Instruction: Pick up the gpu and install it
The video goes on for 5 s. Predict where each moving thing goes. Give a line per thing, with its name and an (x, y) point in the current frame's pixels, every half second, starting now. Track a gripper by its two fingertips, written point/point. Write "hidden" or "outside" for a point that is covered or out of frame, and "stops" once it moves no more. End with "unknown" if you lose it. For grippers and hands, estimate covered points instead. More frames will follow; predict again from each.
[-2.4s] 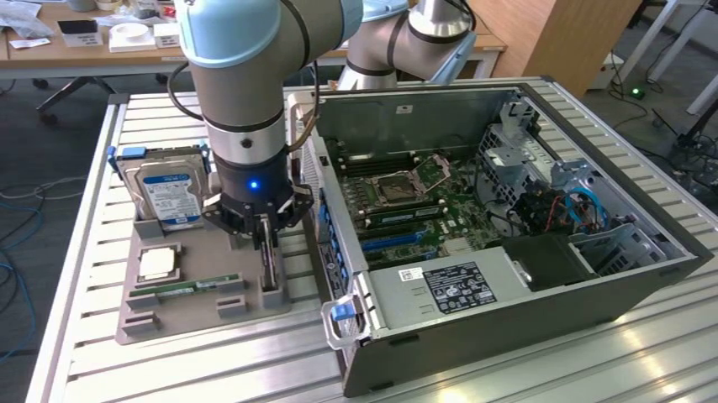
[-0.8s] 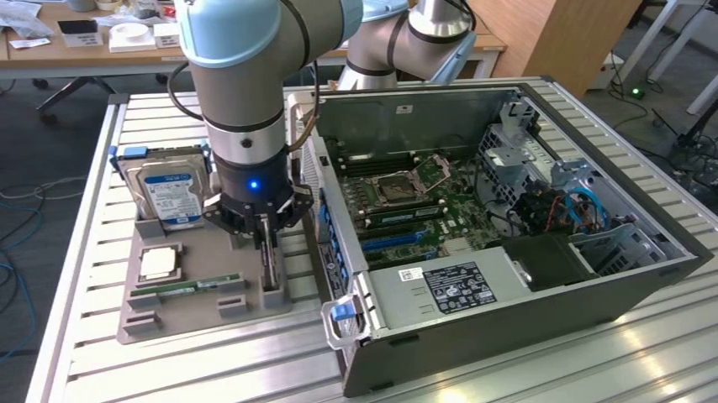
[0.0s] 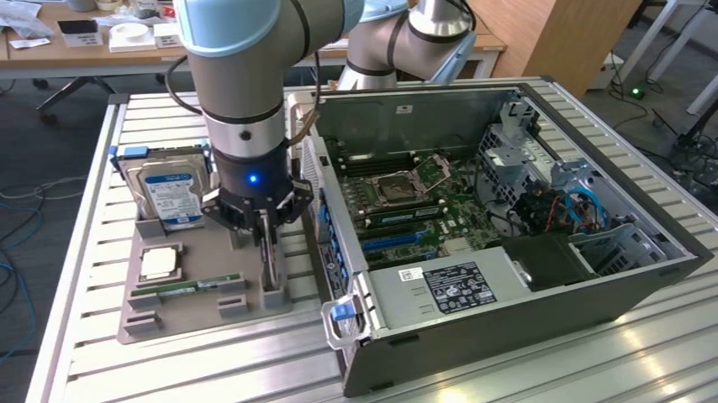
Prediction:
graphics card: (268, 249) (267, 244) (266, 239) (265, 232) (264, 223) (263, 213) (261, 203) (260, 196) (259, 189) (258, 182) (257, 175)
gripper: (273, 241)/(261, 242) (273, 236)/(260, 238) (272, 231)/(259, 232) (271, 223)/(258, 225) (270, 215)/(257, 216) (269, 205)/(255, 207) (268, 196)/(254, 197) (268, 189)/(253, 191) (267, 184)/(252, 185) (266, 176)/(251, 178) (265, 169)/(250, 170)

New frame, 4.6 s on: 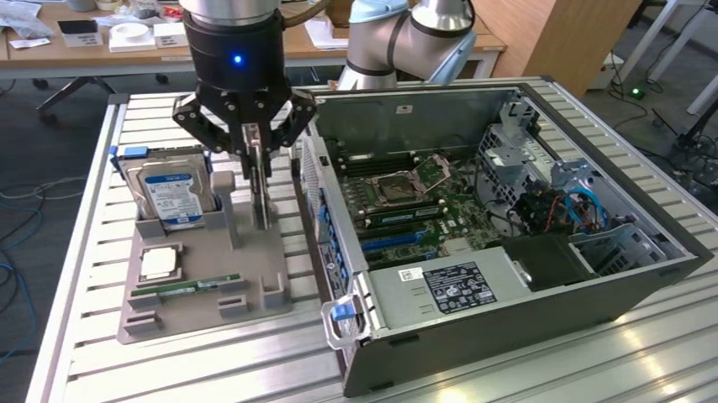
graphics card: (258, 180) (257, 173) (256, 166) (255, 159) (254, 153) (253, 148) (253, 142) (252, 137) (252, 132) stops
gripper: (266, 175)/(251, 176) (265, 168)/(250, 169) (265, 163)/(249, 164) (264, 156)/(248, 158) (263, 148)/(247, 149) (262, 142)/(246, 143) (262, 136)/(245, 137) (261, 131)/(244, 133) stops

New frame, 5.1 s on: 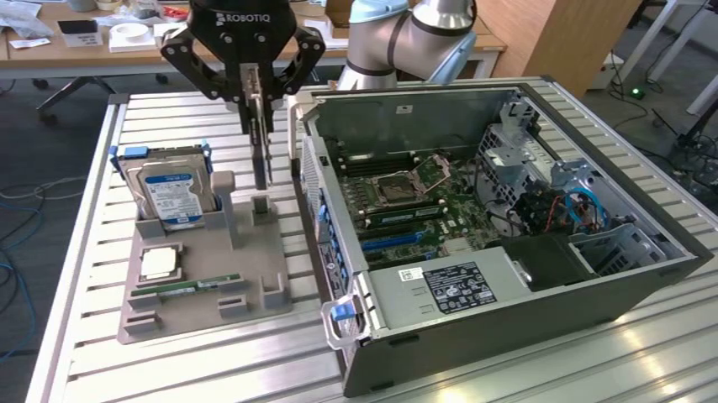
graphics card: (257, 131) (262, 131) (266, 131) (271, 130) (275, 130) (282, 130) (286, 129) (291, 129) (295, 129) (300, 128) (304, 128)
gripper: (267, 131)/(250, 132) (271, 130)/(254, 132) (274, 130)/(257, 131) (277, 130)/(260, 131) (282, 129)/(266, 130) (289, 129)/(272, 130) (294, 128)/(277, 129) (298, 128)/(281, 129) (301, 128)/(285, 129) (304, 127)/(288, 128) (309, 127)/(292, 128)

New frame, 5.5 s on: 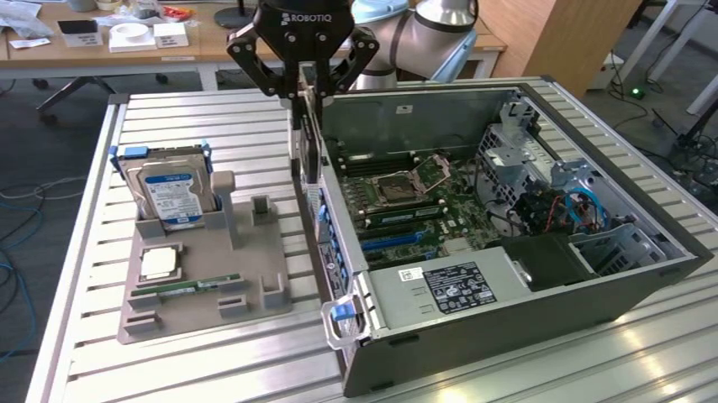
graphics card: (309, 128) (316, 128) (324, 128) (333, 127) (341, 127) (351, 126) (360, 125) (370, 125) (380, 124) (387, 124) (392, 124)
gripper: (314, 126)/(298, 128) (321, 126)/(305, 127) (328, 125)/(313, 126) (336, 124)/(321, 125) (344, 124)/(329, 125) (353, 123)/(337, 124) (362, 122)/(347, 123) (371, 121)/(357, 122) (380, 120)/(366, 121) (387, 120)/(373, 121) (395, 119)/(381, 120)

